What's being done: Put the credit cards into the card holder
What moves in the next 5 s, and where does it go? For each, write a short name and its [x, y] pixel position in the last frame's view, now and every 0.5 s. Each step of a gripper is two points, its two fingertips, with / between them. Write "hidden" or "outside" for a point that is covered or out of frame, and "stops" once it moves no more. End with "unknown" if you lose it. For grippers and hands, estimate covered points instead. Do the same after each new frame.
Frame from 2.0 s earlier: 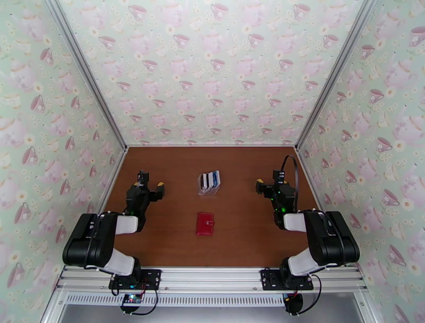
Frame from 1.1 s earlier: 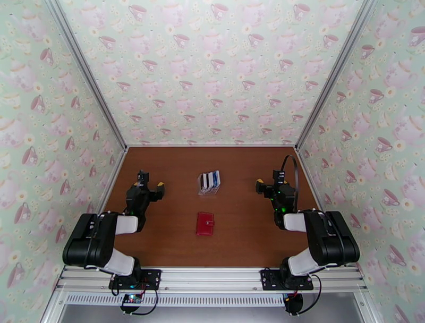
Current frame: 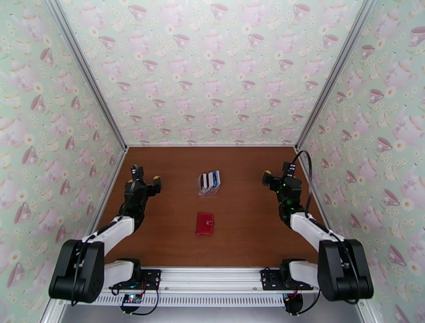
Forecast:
left gripper: [157, 177]/[130, 180] [173, 175]/[150, 178] [182, 197]/[170, 204] [189, 216]/[186, 225] [192, 223]/[189, 230] [195, 226]/[192, 232] [196, 227]/[193, 234] [197, 227]/[195, 233] [199, 226]/[197, 232] [200, 225]/[198, 231] [203, 223]/[201, 228]
right gripper: [266, 171]/[295, 176] [252, 170]/[277, 177] [221, 195]/[237, 201] [195, 215]/[205, 221] [190, 220]/[201, 225] [189, 222]/[200, 226] [189, 223]/[200, 226] [192, 223]/[200, 226] [194, 223]/[201, 225] [197, 222]/[202, 225] [202, 221]/[205, 223]

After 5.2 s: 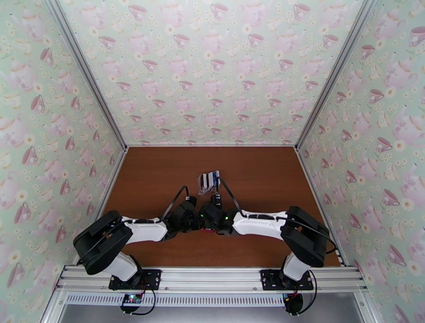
left gripper: [204, 222]/[203, 227] [202, 222]/[201, 228] [199, 223]/[199, 229] [199, 223]/[198, 229] [198, 224]/[197, 230] [196, 225]/[195, 232] [197, 223]/[196, 230] [200, 221]/[199, 229] [201, 221]/[201, 229] stops
right gripper: [204, 220]/[207, 223] [208, 220]/[210, 223] [212, 220]/[212, 224] [217, 222]/[217, 225] [223, 224]/[223, 227] [225, 223]/[226, 228] [224, 221]/[225, 227] [221, 219]/[223, 226] [216, 218]/[220, 226] [212, 217]/[216, 225] [212, 217]/[216, 226]

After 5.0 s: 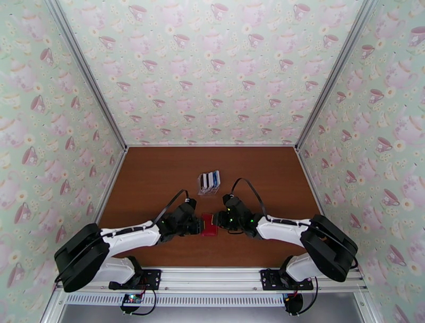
left gripper: [204, 223]/[203, 230] [205, 223]/[204, 230] [204, 224]/[203, 231] [203, 225]/[203, 231] [203, 225]/[203, 231] [203, 225]/[203, 231] [203, 224]/[202, 230] [202, 221]/[201, 229] [199, 219]/[197, 229] [194, 224]/[192, 233] [194, 224]/[193, 233]
right gripper: [212, 217]/[216, 226] [212, 218]/[216, 227] [211, 219]/[216, 227] [211, 219]/[216, 227] [211, 217]/[216, 225] [210, 218]/[215, 226] [208, 217]/[214, 225] [206, 216]/[212, 224] [200, 214]/[207, 223] [195, 214]/[202, 223] [192, 215]/[200, 224]

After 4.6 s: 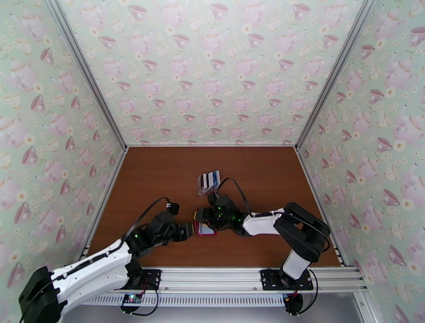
red card holder: [206, 223] [203, 222] [202, 222] [202, 223] [201, 222] [199, 222] [197, 222] [197, 220] [197, 218] stops
left gripper: [193, 225]/[192, 233] [195, 224]/[193, 233] [195, 223]/[194, 232] [195, 222]/[193, 231] [192, 222]/[190, 232] [189, 222]/[188, 231] [189, 221]/[187, 230] [189, 221]/[187, 228] [190, 220]/[188, 227] stops
right gripper: [195, 214]/[201, 223] [192, 215]/[199, 224] [192, 215]/[199, 224] [192, 215]/[200, 225] [196, 218]/[204, 227] [199, 219]/[207, 228] [200, 218]/[208, 227] [202, 216]/[210, 225] [203, 214]/[211, 223] [205, 212]/[213, 221] [206, 211]/[214, 220]

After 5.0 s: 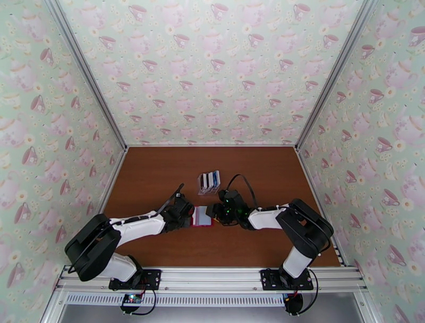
left gripper: [192, 218]/[190, 225] [192, 218]/[190, 225] [192, 219]/[190, 225] [192, 219]/[190, 225] [192, 219]/[190, 225] [192, 220]/[190, 227] [186, 217]/[184, 224] [182, 215]/[181, 223] [185, 216]/[183, 224] stops
right gripper: [206, 211]/[214, 220] [206, 211]/[214, 219] [206, 212]/[214, 220] [205, 213]/[212, 220] [203, 213]/[211, 220] [200, 210]/[208, 217] [194, 209]/[203, 217] [190, 210]/[199, 218] [189, 211]/[198, 219] [189, 208]/[197, 217] [189, 206]/[198, 215]

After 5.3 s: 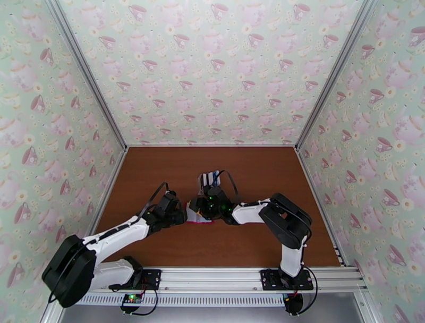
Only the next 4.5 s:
left gripper: [187, 213]/[186, 221] [189, 215]/[188, 221] [189, 211]/[187, 218] [193, 195]/[191, 202] [199, 173]/[197, 180] [202, 174]/[201, 180] [202, 178]/[200, 184] stops
right gripper: [189, 205]/[197, 214] [188, 207]/[197, 215] [187, 203]/[196, 210] [192, 187]/[200, 194] [205, 168]/[212, 176] [210, 173]/[216, 179] [211, 176]/[216, 181] stops

